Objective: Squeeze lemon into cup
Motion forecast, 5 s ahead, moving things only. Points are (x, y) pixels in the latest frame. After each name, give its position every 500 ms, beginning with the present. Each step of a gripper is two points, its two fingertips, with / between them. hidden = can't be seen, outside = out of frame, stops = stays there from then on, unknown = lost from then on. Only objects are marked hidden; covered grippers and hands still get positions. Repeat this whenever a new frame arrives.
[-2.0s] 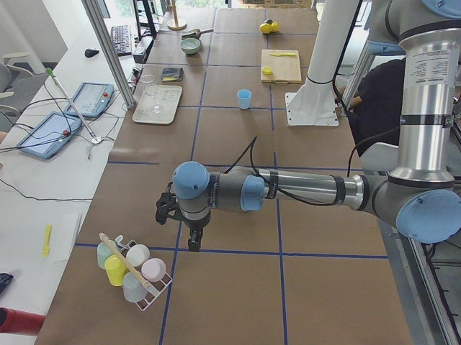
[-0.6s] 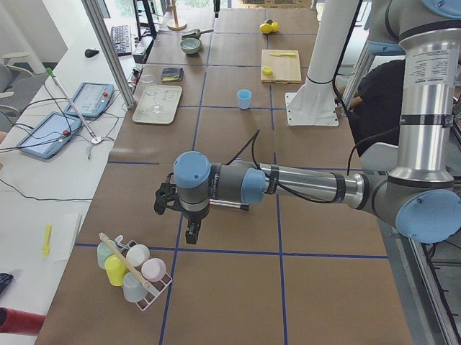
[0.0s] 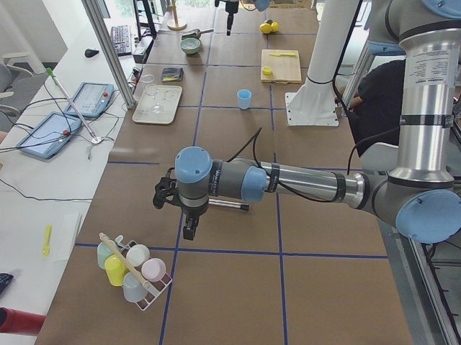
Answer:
robot's left gripper: (191, 234)/(198, 209) (190, 229)/(197, 204) (189, 228)/(197, 203) stops
robot's right gripper: (229, 37)/(230, 32) (247, 55)/(249, 49) (263, 68)/(263, 61) (267, 72)/(267, 64) (267, 74)/(267, 66) (268, 75)/(268, 67) (268, 75)/(268, 68) (268, 75)/(268, 69) (268, 74)/(268, 69) stops

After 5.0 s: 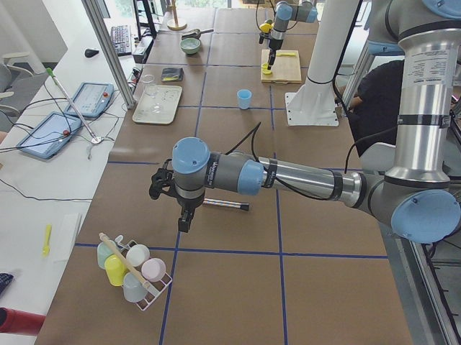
yellow lemon slice: (266, 66) (259, 71) (253, 77) (246, 82) (244, 86) (243, 89) hidden hidden hidden hidden hidden
robot's left gripper: (186, 227)/(195, 203) (187, 228)/(195, 203) (186, 228)/(194, 203) (186, 230)/(194, 205) (187, 231)/(194, 206) (185, 235)/(193, 210) (185, 236)/(193, 211) (185, 236)/(193, 211) (179, 223)/(188, 200) (182, 203)/(191, 182) (194, 186)/(202, 167)
robot's right gripper: (268, 71)/(268, 66) (261, 64)/(261, 60) (252, 70)/(253, 65) (249, 87)/(251, 82) (248, 92)/(250, 87) (246, 95)/(248, 90) (245, 96)/(247, 90) (244, 96)/(248, 87) (239, 79)/(242, 70) (229, 57)/(230, 48) (222, 38)/(223, 30)

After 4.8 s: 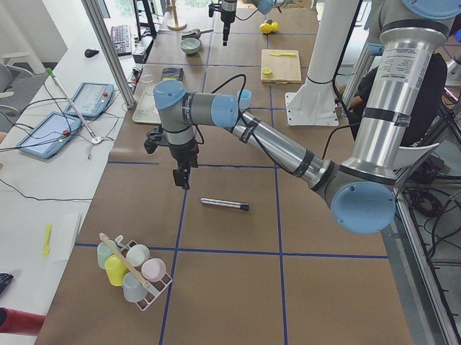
steel muddler with black tip: (225, 204) (225, 204) (225, 204) (225, 204) (224, 204) (221, 199) (217, 194) (214, 190) (195, 149) (195, 124) (198, 100)
robot's left gripper: (187, 189)/(195, 169) (204, 190)/(211, 171) (206, 208)/(212, 189) (209, 211)/(214, 193) (211, 210)/(215, 193) (213, 208)/(217, 195) (215, 204)/(217, 199) (203, 189)/(205, 184) (183, 148)/(186, 143) (180, 113)/(183, 109) (183, 81)/(186, 77)
robot's right gripper: (225, 47)/(226, 38) (221, 26)/(220, 19) (219, 10)/(218, 5) (220, 8)/(219, 4) (220, 8)/(219, 3) (220, 8)/(219, 3) (220, 7)/(219, 3) (219, 6)/(218, 2) (219, 6)/(218, 2) (218, 7)/(218, 2) (221, 3)/outside

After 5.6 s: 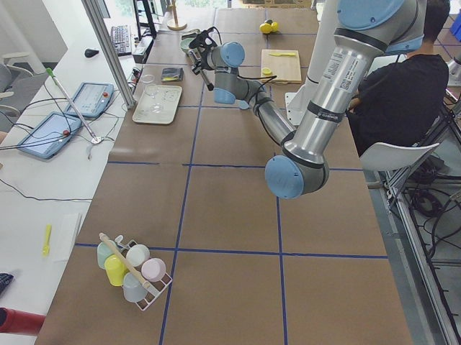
steel muddler with black tip: (202, 73) (214, 73) (226, 74) (235, 75) (237, 78) (239, 82) (241, 85) (240, 83) (237, 76) (234, 70) (233, 87)
robot's left gripper: (195, 66)/(199, 62) (210, 66)/(214, 62) (224, 68)/(227, 65) (230, 71)/(234, 67) (233, 74)/(236, 71) (234, 78)/(237, 74) (236, 82)/(239, 78) (237, 82)/(240, 79) (237, 75)/(240, 72) (230, 65)/(234, 62) (219, 73)/(223, 69)

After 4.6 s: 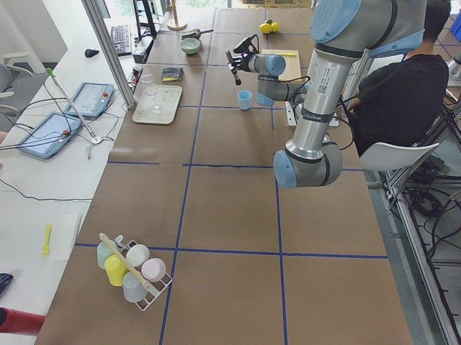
steel muddler with black tip: (233, 68) (233, 93) (232, 118) (234, 143) (239, 167) (237, 177) (233, 184) (229, 190) (228, 195) stops
robot's left gripper: (228, 64)/(232, 61) (218, 79)/(222, 75) (220, 115)/(223, 110) (227, 153)/(227, 147) (230, 171)/(231, 165) (222, 179)/(223, 174) (220, 185)/(221, 180) (219, 192)/(220, 188) (218, 197)/(219, 191) (213, 198)/(216, 183) (194, 189)/(198, 173)

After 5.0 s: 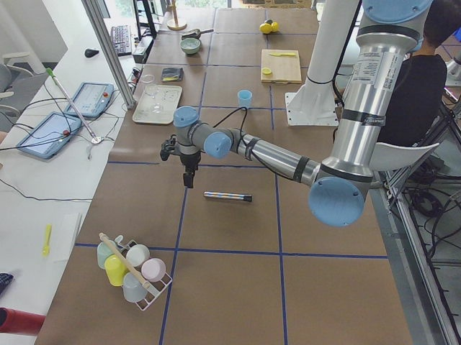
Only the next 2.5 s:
robot's left gripper: (192, 188)/(196, 172) (169, 200)/(179, 182) (181, 236)/(192, 213) (193, 255)/(202, 229) stops
robot's right gripper: outside (230, 1)/outside (228, 6)/(228, 1) stops

